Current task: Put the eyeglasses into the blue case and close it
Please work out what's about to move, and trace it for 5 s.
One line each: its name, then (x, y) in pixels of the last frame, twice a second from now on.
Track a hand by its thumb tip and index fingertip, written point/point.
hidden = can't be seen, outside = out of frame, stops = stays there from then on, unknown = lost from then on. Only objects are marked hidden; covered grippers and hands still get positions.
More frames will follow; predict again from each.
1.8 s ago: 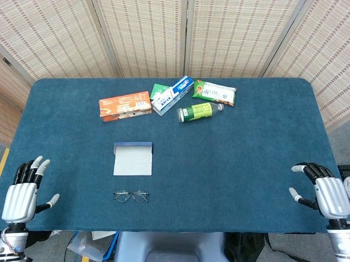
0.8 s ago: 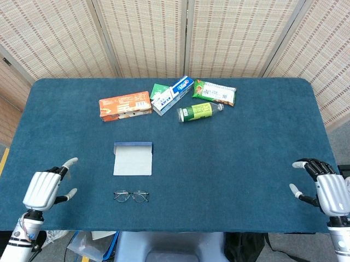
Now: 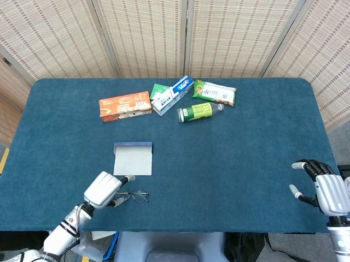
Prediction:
thin-framed eyeglasses: (131, 196) (131, 196) (131, 196) (130, 196) (124, 194) (123, 193) (123, 193) (122, 192) (127, 179) (133, 165) (135, 159)
left robot hand: (124, 199)/(134, 178) (131, 200)/(142, 179) (134, 200)/(144, 179) (131, 196)/(139, 176) (123, 195)/(130, 179) (123, 195)/(127, 184) (123, 193)/(126, 186) (122, 192)/(125, 185) (127, 180)/(129, 173) (132, 166)/(134, 159) (134, 159)/(136, 153)

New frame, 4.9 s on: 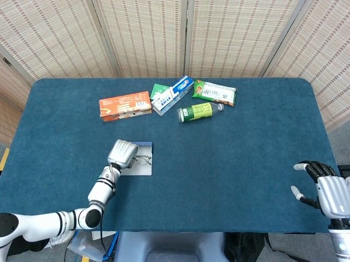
thin-framed eyeglasses: (135, 159) (134, 155) (134, 152) stops
left robot hand: (134, 160)/(136, 153) (132, 157)/(134, 150) (131, 154)/(133, 146) (131, 156)/(134, 140) (131, 165)/(138, 141) (130, 174)/(139, 151) (129, 177)/(139, 152) (128, 177)/(138, 152) (127, 177)/(136, 152) (125, 176)/(135, 151) (125, 175)/(135, 149)

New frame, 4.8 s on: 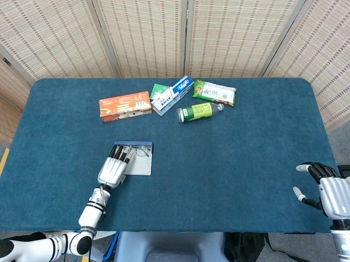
thin-framed eyeglasses: (133, 151) (133, 150) (135, 147) (138, 141) (138, 141) (138, 141) (138, 141) (136, 146) (131, 151) (127, 149) hidden
blue glasses case: (133, 158) (133, 157) (135, 154) (137, 146) (137, 142) (137, 144) (137, 144) (135, 147) (129, 151) (126, 150) (123, 145)
left robot hand: (125, 176)/(135, 150) (125, 175)/(135, 149) (126, 171)/(134, 144) (127, 160)/(132, 134) (130, 153)/(133, 130) (133, 156)/(135, 141) (132, 156)/(133, 144) (129, 157)/(130, 146) (122, 157)/(124, 146) (118, 154)/(121, 142) (117, 144)/(120, 132)

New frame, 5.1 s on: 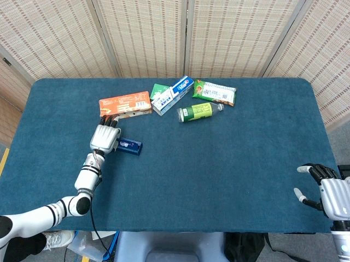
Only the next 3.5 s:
left robot hand: (117, 142)/(120, 130) (114, 142)/(119, 120) (115, 141)/(120, 117) (117, 149)/(125, 125) (118, 152)/(124, 132) (119, 152)/(124, 129) (100, 152)/(100, 123) (70, 166)/(61, 135)

